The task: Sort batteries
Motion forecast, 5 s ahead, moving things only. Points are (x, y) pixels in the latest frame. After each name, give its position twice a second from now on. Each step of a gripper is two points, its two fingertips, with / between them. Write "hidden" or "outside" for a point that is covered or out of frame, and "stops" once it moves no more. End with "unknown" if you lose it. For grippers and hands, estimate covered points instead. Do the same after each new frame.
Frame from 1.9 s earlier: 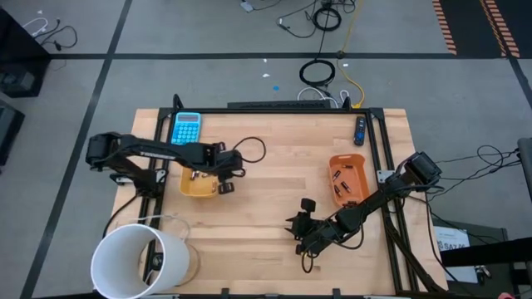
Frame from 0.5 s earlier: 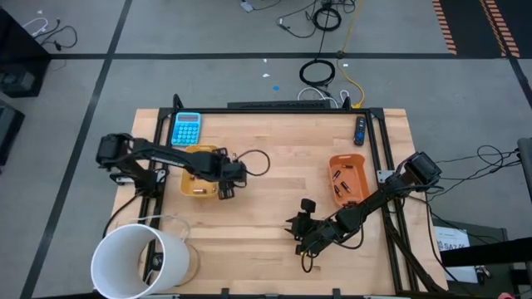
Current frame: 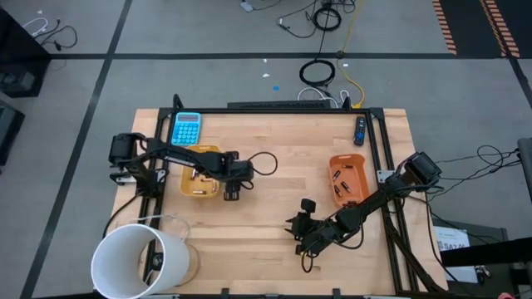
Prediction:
robot's left gripper: (239, 172)/(239, 183) (239, 174)/(240, 179) (240, 178)/(240, 179) (234, 174)/(234, 176) (213, 172)/(214, 176) (228, 159)/(230, 168) (235, 149)/(239, 155) (232, 149)/(237, 155) (232, 156)/(236, 161) (237, 158)/(238, 160) (231, 157)/(232, 159)

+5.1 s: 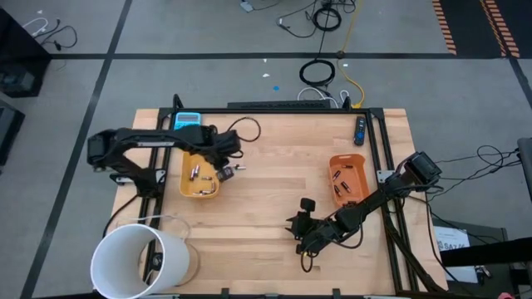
robot's left gripper: (225, 160)/(226, 162) (205, 169)/(207, 175) (220, 167)/(222, 173) (262, 154)/(265, 160) (260, 162)/(263, 168) (254, 164)/(256, 169) (236, 168)/(237, 173) (244, 165)/(244, 170) (243, 167)/(243, 172) (248, 165)/(248, 166) (224, 174)/(224, 177)
robot's right gripper: (285, 228)/(286, 221) (285, 228)/(286, 221) (285, 228)/(286, 221) (283, 213)/(285, 208) (292, 192)/(293, 190) (291, 196)/(292, 194) (290, 199)/(291, 197) stops

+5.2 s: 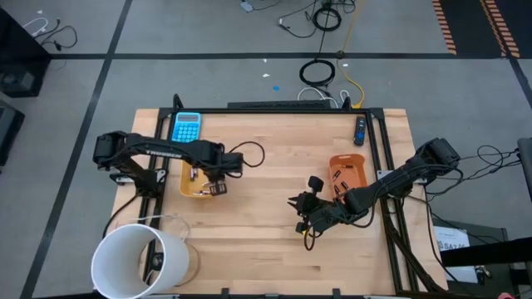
robot's left gripper: (219, 172)/(219, 174) (214, 167)/(215, 172) (221, 167)/(222, 175) (235, 168)/(236, 176) (238, 163)/(240, 170) (237, 159)/(238, 166) (236, 165)/(236, 166) (238, 163)/(238, 164) (216, 172)/(217, 175) (217, 165)/(218, 170) (232, 167)/(232, 173)

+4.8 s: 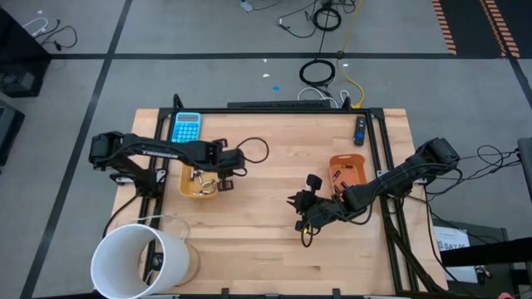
robot's left gripper: (231, 163)/(231, 168) (233, 167)/(232, 177) (225, 177)/(221, 187) (226, 178)/(222, 188) (228, 178)/(224, 188) (229, 168)/(226, 178) (230, 166)/(227, 175) (241, 165)/(239, 170) (246, 168)/(245, 170) (246, 170)/(245, 173) (245, 162)/(243, 169)

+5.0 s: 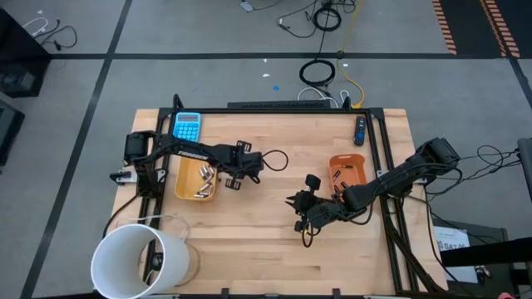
silver battery: (202, 173) (202, 173) (202, 173) (202, 173) (202, 173) (202, 173) (202, 173) (202, 173) (202, 173) hidden (192, 180)
robot's left gripper: (245, 162)/(243, 168) (247, 160)/(245, 167) (246, 161)/(245, 168) (247, 159)/(246, 166) (246, 162)/(244, 169) (247, 161)/(245, 168) (243, 159)/(241, 166) (243, 162)/(242, 169) (243, 158)/(242, 160) (218, 175)/(219, 177) (210, 163)/(210, 169)

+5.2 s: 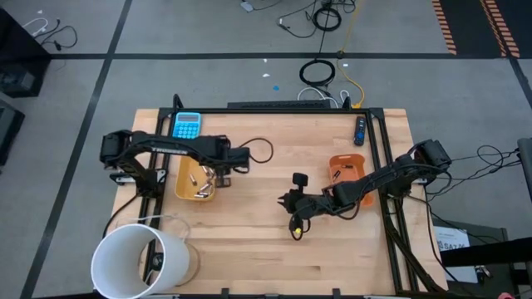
robot's left gripper: (223, 159)/(223, 166) (241, 168)/(240, 175) (242, 166)/(240, 176) (241, 170)/(240, 171) (218, 169)/(219, 171) (204, 171)/(205, 175) (229, 172)/(229, 177) (228, 178)/(226, 189) (221, 175)/(218, 185) stops
robot's right gripper: (278, 201)/(278, 199) (279, 204)/(279, 202) (280, 207)/(280, 204) (284, 209)/(285, 206) (288, 210)/(288, 207) (287, 210)/(287, 207) (282, 208)/(282, 206) stops

